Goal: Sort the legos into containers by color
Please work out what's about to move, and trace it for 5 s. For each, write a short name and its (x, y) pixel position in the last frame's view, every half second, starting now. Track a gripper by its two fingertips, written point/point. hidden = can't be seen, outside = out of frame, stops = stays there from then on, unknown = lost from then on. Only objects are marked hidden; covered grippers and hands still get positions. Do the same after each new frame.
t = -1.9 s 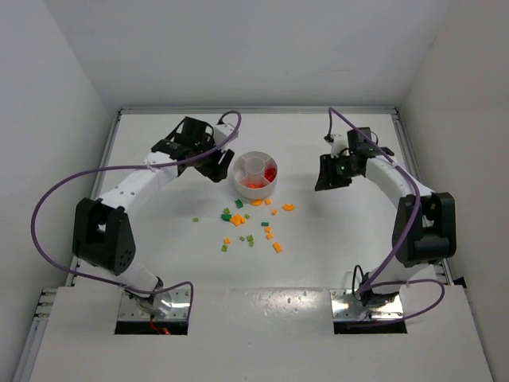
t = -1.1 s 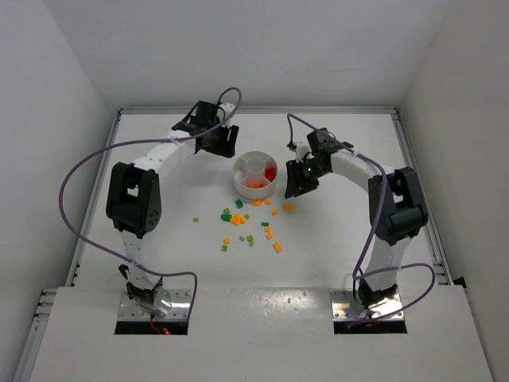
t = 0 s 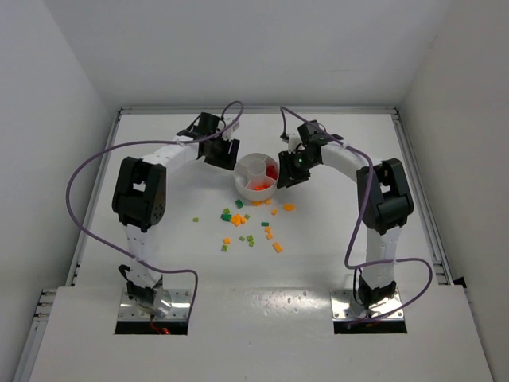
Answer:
robot's left gripper: (224, 164)/(237, 169) (219, 171)/(231, 177) (216, 176)/(227, 183) (211, 173)/(222, 180) (214, 177)/(225, 182) (216, 171)/(228, 176) (190, 168)/(213, 179) (188, 178)/(209, 190) (199, 204)/(211, 215) (191, 212)/(199, 221) (194, 216)/(199, 224)
robot's right gripper: (278, 187)/(285, 186) (278, 172)/(285, 171) (278, 152)/(285, 151) (286, 168)/(294, 168) (279, 173)/(287, 173) (279, 177)/(286, 176) (306, 180)/(328, 169) (304, 198)/(321, 180) (308, 206)/(324, 189) stops

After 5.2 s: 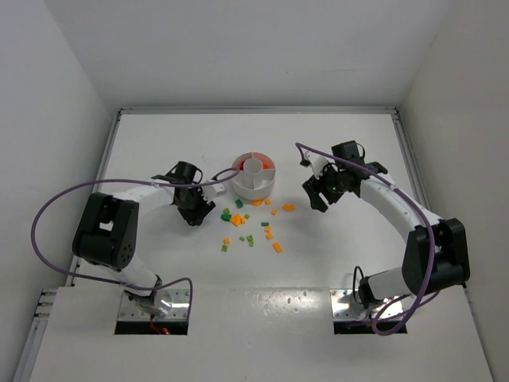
robot's left gripper: (195, 216)/(200, 224) (197, 215)/(198, 218) (206, 204)/(207, 205) (242, 182)/(243, 183) (248, 179)/(251, 183) (234, 202)/(238, 210) (226, 252)/(225, 259) (222, 253)/(219, 262) (222, 242)/(219, 252) (227, 245)/(224, 255) (227, 249)/(226, 252)

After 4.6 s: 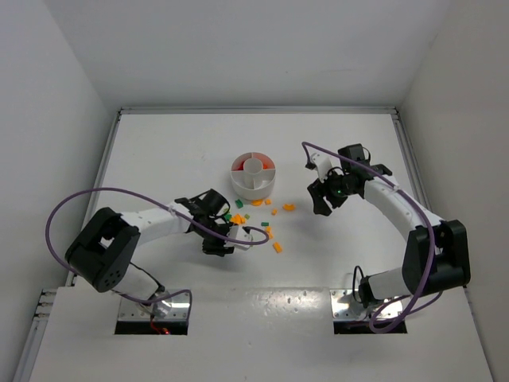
robot's left gripper: (227, 246)/(224, 256) (227, 247)/(226, 251) (246, 174)/(247, 178) (246, 175)/(248, 181) (241, 168)/(245, 175) (189, 150)/(201, 155) (176, 163)/(193, 166) stops
robot's right gripper: (314, 211)/(325, 199) (314, 211)/(325, 200) (314, 211)/(325, 200) (314, 210)/(324, 198) (307, 209)/(316, 197) (274, 222)/(279, 210) (261, 231)/(265, 218) (254, 242)/(256, 228) (248, 241)/(250, 227) (249, 241)/(251, 226) (253, 240)/(254, 225)

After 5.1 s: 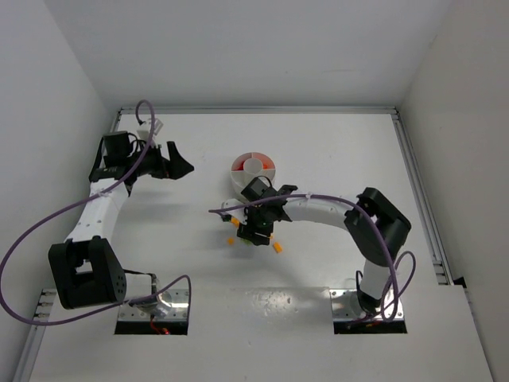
robot's left gripper: (174, 164)/(193, 167) (172, 163)/(191, 165) (172, 164)/(191, 166) (169, 165)/(189, 166) (168, 161)/(187, 162) (168, 163)/(188, 164) (168, 163)/(187, 165) (168, 163)/(187, 165) (165, 163)/(186, 165) (165, 166)/(186, 167) (163, 167)/(183, 168)
robot's right gripper: (255, 244)/(256, 228) (254, 243)/(255, 228) (249, 238)/(250, 229) (255, 236)/(255, 233) (245, 205)/(246, 202) (246, 182)/(247, 179) (246, 181)/(250, 173) (250, 210)/(252, 204) (251, 240)/(254, 231) (242, 241)/(246, 231) (240, 242)/(242, 236)

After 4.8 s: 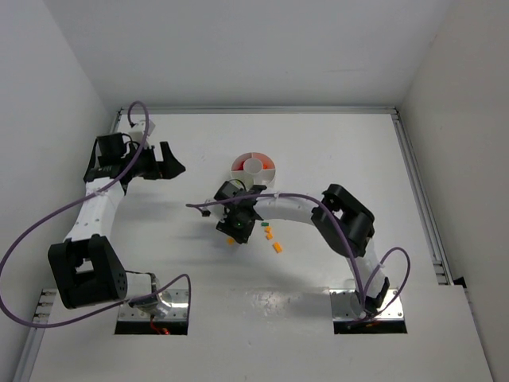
robot's left gripper: (164, 167)/(184, 168) (162, 168)/(183, 168) (162, 165)/(183, 165) (161, 164)/(183, 164) (165, 164)/(185, 166) (173, 168)/(193, 175) (174, 170)/(194, 177) (172, 170)/(193, 177) stops
robot's right gripper: (239, 241)/(242, 234) (242, 236)/(243, 235) (233, 181)/(234, 180) (242, 173)/(243, 172) (241, 181)/(245, 175) (248, 193)/(251, 189) (252, 244)/(254, 237) (251, 246)/(253, 235) (245, 245)/(247, 236) (245, 243)/(246, 239) (233, 213)/(234, 210)

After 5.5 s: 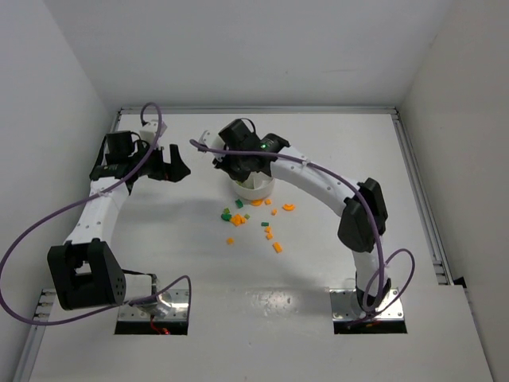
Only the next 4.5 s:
robot's right gripper: (233, 176)/(235, 173) (239, 173)/(241, 170) (239, 175)/(243, 168) (235, 209)/(236, 206) (223, 210)/(226, 205) (222, 209)/(227, 204) (224, 210)/(229, 205) (227, 213)/(230, 210) (226, 194)/(229, 192) (232, 174)/(234, 171)

